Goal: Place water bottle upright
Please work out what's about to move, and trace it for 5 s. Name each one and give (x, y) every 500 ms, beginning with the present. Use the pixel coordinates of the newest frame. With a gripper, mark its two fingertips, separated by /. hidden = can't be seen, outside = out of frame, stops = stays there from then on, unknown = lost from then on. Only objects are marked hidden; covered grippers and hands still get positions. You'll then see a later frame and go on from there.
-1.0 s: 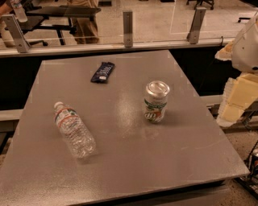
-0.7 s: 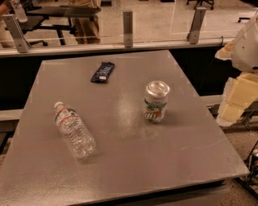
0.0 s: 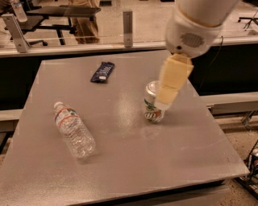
clear plastic water bottle: (75, 131) (75, 131) (75, 131) (75, 131) (75, 131) (74, 130) (73, 128) (67, 118) (59, 112) (49, 102) (49, 95)
robot gripper with yellow fingers: (161, 108)/(177, 47) (109, 109)/(138, 51) (62, 126)/(108, 65) (49, 140)/(98, 85) (40, 148)/(91, 98) (49, 143)/(81, 112) (56, 134)/(74, 115) (52, 126)/(68, 108) (44, 120)/(57, 103) (36, 111)/(48, 94) (35, 101)/(46, 83)

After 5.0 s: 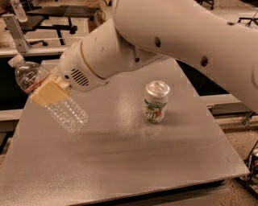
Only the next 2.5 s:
clear plastic water bottle: (49, 95) (48, 97) (49, 101) (52, 107) (56, 113) (57, 114)
robot gripper with yellow fingers: (35, 101)/(46, 83) (34, 102)/(44, 82) (36, 109)/(44, 85) (41, 114)/(48, 90) (45, 120)/(53, 96) (48, 141)/(66, 85)

